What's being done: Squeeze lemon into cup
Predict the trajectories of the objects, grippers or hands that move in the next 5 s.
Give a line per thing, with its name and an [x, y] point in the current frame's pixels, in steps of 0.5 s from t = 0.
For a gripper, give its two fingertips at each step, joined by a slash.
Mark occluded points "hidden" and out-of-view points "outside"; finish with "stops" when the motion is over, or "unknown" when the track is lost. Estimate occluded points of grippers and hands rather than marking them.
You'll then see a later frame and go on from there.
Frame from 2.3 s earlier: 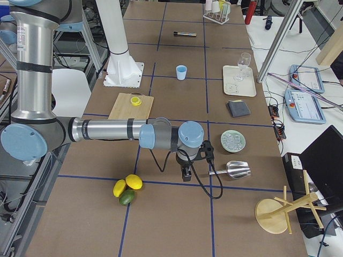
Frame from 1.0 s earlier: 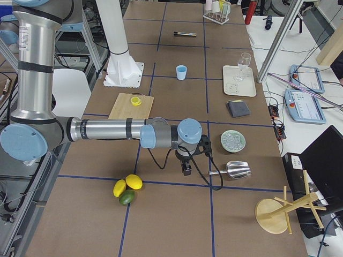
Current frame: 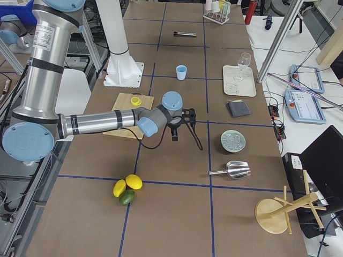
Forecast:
yellow lemon slice: [136, 100] hidden hidden [136, 100] [136, 100] [136, 100] [136, 100] [138, 100] [141, 97] [148, 86] [159, 75]
robot's right gripper: [174, 123]/[175, 138] [162, 102]/[160, 115] [148, 96]/[145, 107] [141, 92]/[137, 103] [137, 92]/[133, 101] [137, 95]/[133, 104] [137, 97]/[133, 105] [138, 99]/[136, 103] [141, 97]/[139, 101] [148, 86]/[145, 91] [160, 71]/[158, 76]

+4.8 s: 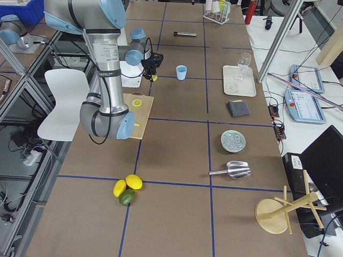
yellow lemon slice: [154, 78] [167, 72] [179, 66] [181, 65] [182, 66] [182, 67] hidden hidden hidden hidden hidden
robot's left gripper: [196, 0]/[193, 3] [196, 0]/[193, 3] [196, 0]/[193, 3] [196, 0]/[193, 3] [196, 0]/[193, 3] [196, 0]/[193, 3] [195, 1]/[192, 4] [195, 13]/[193, 17] [193, 25]/[192, 31] [192, 29]/[191, 34] [191, 30]/[190, 35]
robot's right gripper: [155, 76]/[152, 81] [169, 65]/[167, 70] [180, 64]/[177, 68] [182, 65]/[179, 70] [182, 66]/[180, 70] [182, 65]/[179, 71] [182, 64]/[178, 71] [181, 71]/[178, 80] [181, 81]/[177, 92] [180, 84]/[177, 95] [180, 84]/[177, 95]

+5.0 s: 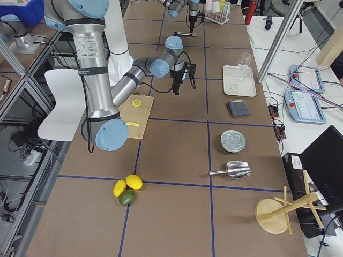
steel muddler with black tip: [185, 34] [185, 34] [186, 34] [187, 32] [189, 36] [191, 42] [193, 47] [190, 54] [186, 61] [185, 63] [187, 60]
robot's left gripper: [191, 30]/[190, 35] [191, 32]/[190, 35] [191, 33]/[191, 35] [194, 30]/[194, 32] [191, 40]/[190, 42] [198, 42]/[196, 43] [198, 43]/[196, 44] [194, 51]/[193, 52] [191, 56]/[189, 58] stops

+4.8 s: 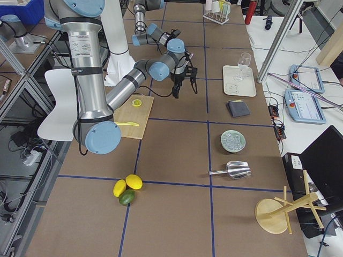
steel muddler with black tip: [185, 64] [190, 54] [194, 45] [194, 41] [193, 38] [193, 35] [188, 35] [183, 35] stops
robot's left gripper: [189, 58]/[188, 60] [189, 52]/[188, 54] [197, 39]/[195, 41] [203, 35]/[202, 36] [205, 37]/[203, 39] [200, 34]/[199, 36] [194, 32]/[193, 34] [189, 34]/[188, 36] stops
robot's right gripper: [180, 86]/[176, 98] [181, 86]/[177, 97] [183, 88]/[180, 100] [183, 91]/[181, 103] stops

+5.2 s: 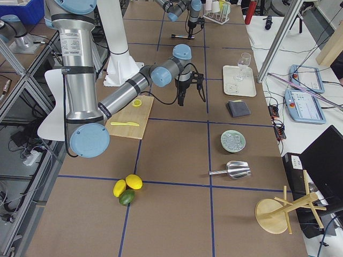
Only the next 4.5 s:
robot's left gripper: [189, 34]/[189, 38] [196, 25]/[195, 31] [200, 5]/[198, 11] outside outside outside stops
robot's right gripper: [184, 93]/[181, 105] [186, 95]/[184, 107] [195, 109]/[194, 123] [195, 143]/[198, 160] [188, 160]/[191, 179] [186, 158]/[190, 178] stops

